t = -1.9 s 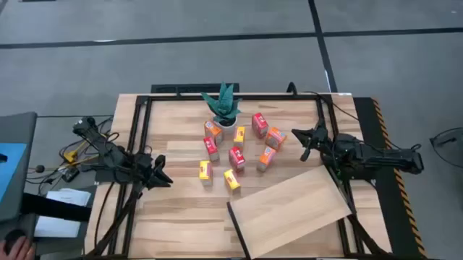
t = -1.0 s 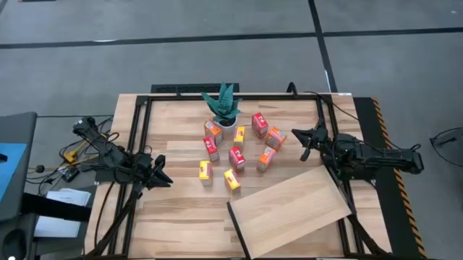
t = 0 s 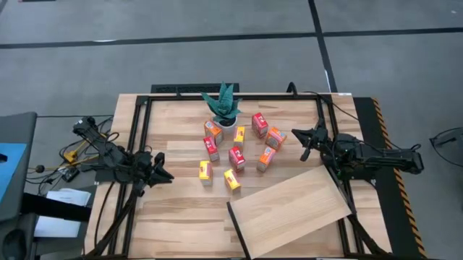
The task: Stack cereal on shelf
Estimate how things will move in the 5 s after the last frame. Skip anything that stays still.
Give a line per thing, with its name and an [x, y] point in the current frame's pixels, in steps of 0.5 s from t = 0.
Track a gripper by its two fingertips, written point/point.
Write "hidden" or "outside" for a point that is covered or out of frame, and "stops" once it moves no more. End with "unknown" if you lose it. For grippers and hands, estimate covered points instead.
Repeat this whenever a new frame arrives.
robot's left gripper: [174, 180]/[172, 183] [177, 164]/[176, 167] [176, 152]/[176, 155] [173, 144]/[173, 145] [170, 140]/[170, 140] [165, 133]/[160, 135] [156, 114]/[157, 122] [169, 119]/[174, 132] [196, 120]/[203, 137] [224, 125]/[228, 143] [230, 126]/[233, 144]
robot's right gripper: [292, 130]/[292, 129] [292, 130]/[292, 129] [292, 130]/[292, 129] [292, 130]/[292, 129] [292, 130]/[293, 129] [295, 125]/[295, 125] [302, 122]/[302, 118] [286, 132]/[293, 118] [279, 136]/[287, 123] [278, 141]/[286, 127] [276, 142]/[282, 131]

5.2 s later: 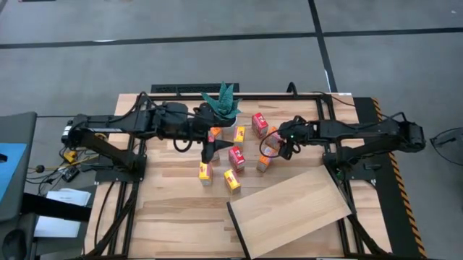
orange cereal box: [275, 139] [278, 133] [279, 124] [275, 137] [267, 144] [260, 149] [260, 149] [265, 147] [271, 144] [287, 148] [308, 170]
robot's left gripper: [231, 126]/[234, 143] [233, 120]/[235, 137] [250, 116]/[249, 131] [261, 123]/[260, 137] [263, 131]/[262, 144] [264, 136]/[263, 149] [264, 139]/[263, 149] [264, 141]/[263, 148] [269, 134]/[269, 142] [280, 138]/[283, 147] [307, 159]/[311, 169]
robot's right gripper: [277, 141]/[282, 131] [279, 136]/[283, 130] [284, 126]/[287, 119] [282, 140]/[284, 132] [272, 146]/[274, 137] [266, 152]/[267, 144] [267, 151]/[268, 143] [266, 152]/[268, 143] [286, 142]/[288, 131] [330, 113]/[331, 106] [336, 115]/[336, 109]

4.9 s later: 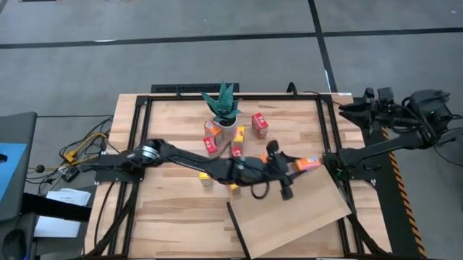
orange cereal box: [306, 166] [318, 183] [316, 189] [316, 196] stops
robot's left gripper: [303, 157]/[306, 167] [314, 174]/[318, 184] [312, 185]/[317, 195] [312, 189]/[316, 200] [311, 188]/[318, 208] [304, 186]/[310, 208] [286, 172]/[293, 196] [263, 160]/[272, 187] [257, 154]/[266, 180] [255, 155]/[265, 180] [251, 157]/[260, 181]
robot's right gripper: [337, 113]/[337, 107] [336, 116]/[336, 110] [336, 119]/[336, 113] [336, 120]/[335, 114] [337, 128]/[335, 116] [332, 135]/[330, 122] [338, 161]/[334, 150] [342, 178]/[331, 166] [319, 200]/[312, 188] [299, 192]/[298, 191] [297, 192]/[296, 190]

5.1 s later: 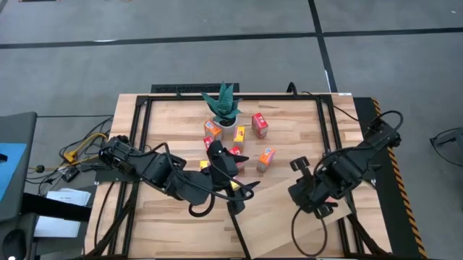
robot's right gripper: [299, 192]/[298, 191] [305, 197]/[304, 196] [299, 195]/[299, 195] [294, 195]/[294, 195] [289, 198]/[289, 198] [286, 195]/[286, 194] [288, 198]/[288, 198] [291, 202]/[291, 201] [292, 203]/[291, 202] [295, 207]/[295, 206] [300, 205]/[300, 204]

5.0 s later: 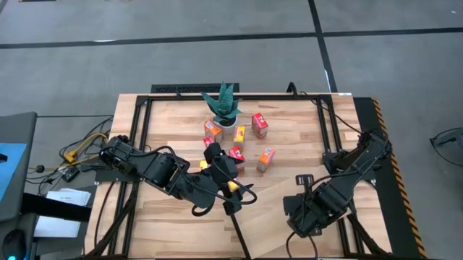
robot's left gripper: [245, 161]/[253, 184] [245, 160]/[253, 183] [245, 160]/[254, 183] [245, 157]/[253, 179] [246, 152]/[255, 174] stops
robot's right gripper: [300, 205]/[300, 204] [297, 201]/[297, 200] [290, 190]/[290, 189] [305, 184]/[306, 183] [293, 177]/[293, 175] [305, 183]/[306, 182] [312, 188]/[312, 187] [314, 190]/[314, 190] [310, 185]/[310, 185] [313, 189]/[313, 188] [316, 192]/[317, 191]

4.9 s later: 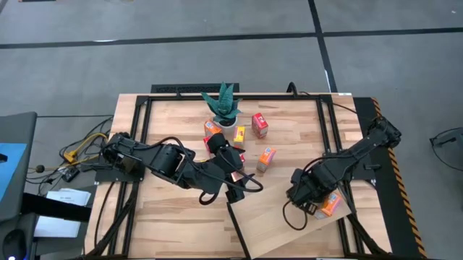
robot's left gripper: [246, 150]/[255, 173] [246, 150]/[254, 173] [246, 153]/[253, 175] [246, 148]/[254, 170] [247, 144]/[255, 165] [247, 144]/[255, 165] [247, 144]/[255, 165] [247, 144]/[255, 165] [247, 141]/[256, 162] stops
robot's right gripper: [316, 192]/[316, 191] [307, 183]/[308, 182] [321, 176]/[321, 176] [331, 184]/[331, 183] [328, 187]/[328, 186] [328, 191]/[328, 190] [333, 193]/[333, 192] [334, 193]/[334, 192] [338, 194]/[338, 193] [328, 188]/[328, 187] [332, 195]/[332, 194]

